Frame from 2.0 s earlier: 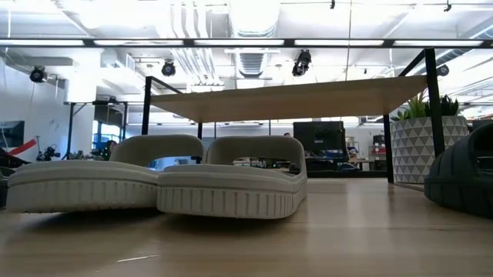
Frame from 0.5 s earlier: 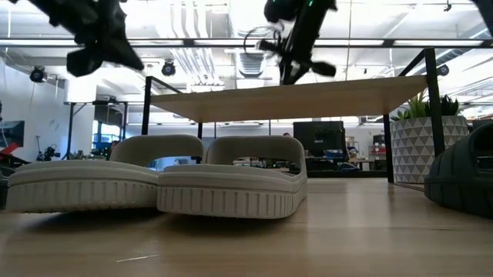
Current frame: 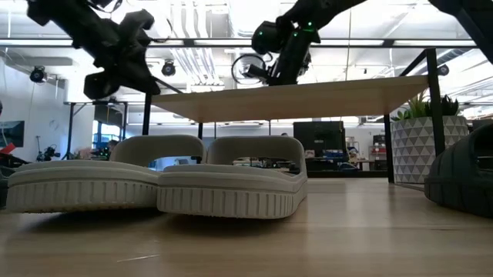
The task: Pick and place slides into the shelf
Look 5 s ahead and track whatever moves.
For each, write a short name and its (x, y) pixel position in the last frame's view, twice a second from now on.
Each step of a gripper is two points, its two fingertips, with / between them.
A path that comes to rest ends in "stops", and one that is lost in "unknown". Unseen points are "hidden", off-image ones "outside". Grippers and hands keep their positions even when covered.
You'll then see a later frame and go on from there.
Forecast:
wooden shelf with black frame: (294, 106) (298, 104) (300, 102) (300, 102) (300, 102) (299, 102) (293, 102) (287, 102) stops
robot's left gripper: (160, 91)/(160, 91) (155, 75)/(155, 75) (144, 62)/(144, 62) (138, 55)/(138, 55) (138, 55)/(138, 55) (137, 56)/(137, 56) (131, 66)/(131, 66) (132, 73)/(132, 73) (136, 71)/(136, 71) (136, 59)/(136, 59) (117, 49)/(117, 49)
robot's right gripper: (266, 120)/(266, 120) (262, 122)/(262, 122) (252, 117)/(252, 117) (306, 72)/(306, 72) (372, 52)/(372, 52) (468, 61)/(468, 61) (425, 94)/(425, 94) (396, 98)/(396, 98) (426, 71)/(426, 71) (429, 73)/(429, 73) (430, 67)/(430, 67)

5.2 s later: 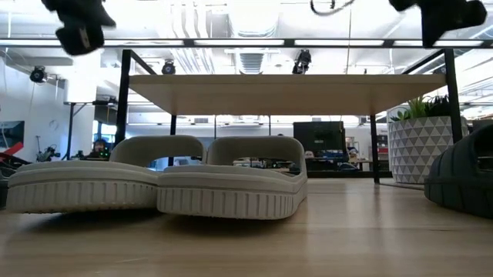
light grey slide: (109, 178) (109, 178) (109, 178) (109, 178) (109, 178) (109, 178) (109, 178) (110, 178) (112, 178) (113, 178) (123, 178)
light grey slide: (236, 180) (236, 180) (236, 180) (236, 180) (236, 180) (236, 180) (236, 180) (238, 180) (246, 178) (255, 176) (258, 175)
robot's left gripper: (111, 19)/(111, 19) outside outside outside outside outside outside outside outside outside outside
robot's right gripper: (425, 44)/(425, 44) outside outside outside (258, 80)/(258, 81) (240, 149)/(240, 150) (146, 129)/(147, 129) (185, 187)/(185, 187) (259, 214)/(259, 214) (118, 161)/(118, 161) (49, 179)/(49, 179)

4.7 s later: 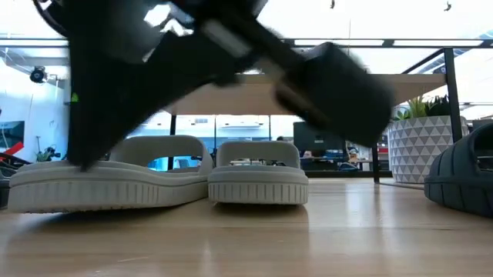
light grey slide: (114, 178) (129, 178) (156, 173) stops
robot's right gripper: (74, 172)/(75, 172) (85, 187)/(85, 187) (133, 174)/(133, 174) (70, 92)/(71, 92) (290, 170)/(290, 170) (241, 194)/(241, 194) (234, 185)/(235, 185) (314, 124)/(315, 124) (135, 34)/(135, 34) outside outside

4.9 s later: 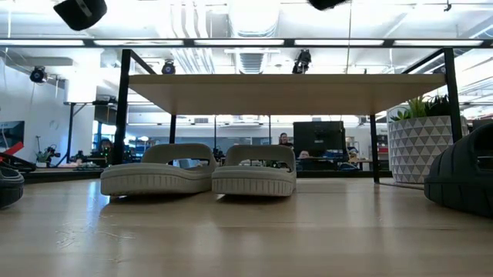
robot's right gripper: outside outside outside (107, 10)/(107, 10) (120, 17)/(120, 17) outside outside outside outside outside outside

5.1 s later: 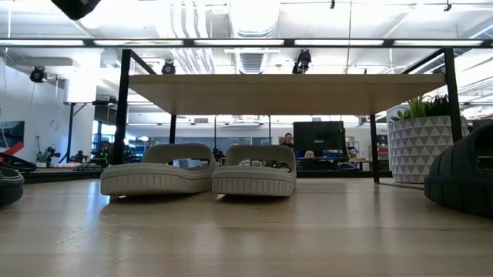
black slide: (474, 175) (474, 175) (474, 175) (474, 175) (472, 176) (467, 177) (463, 181) stops
robot's left gripper: outside outside outside outside outside outside outside outside (104, 66)/(104, 66) (106, 73)/(106, 73) (106, 76)/(106, 76)
robot's right gripper: outside outside outside outside outside outside (425, 158)/(425, 157) outside outside (459, 132)/(443, 111) (434, 151)/(426, 134)

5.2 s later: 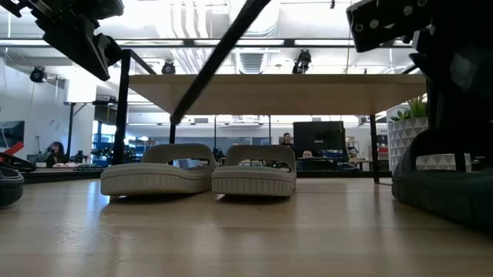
black slide: (463, 182) (443, 127) (425, 157) (408, 186) (423, 193) (418, 192) (416, 192) (408, 191) (400, 190) stops
robot's left gripper: (106, 76)/(106, 76) (107, 75)/(107, 75) (109, 74)/(109, 74) (109, 73)/(109, 73) (109, 74)/(109, 74) (109, 74)/(109, 74) (106, 73)/(106, 73) (100, 75)/(100, 75) (101, 75)/(101, 75) (106, 44)/(106, 44) (103, 28)/(103, 28)
robot's right gripper: (437, 153)/(433, 144) (384, 130)/(384, 130) (333, 131)/(333, 131) (346, 150)/(343, 140) (389, 108)/(390, 100) outside outside (452, 195)/(453, 195) outside outside outside

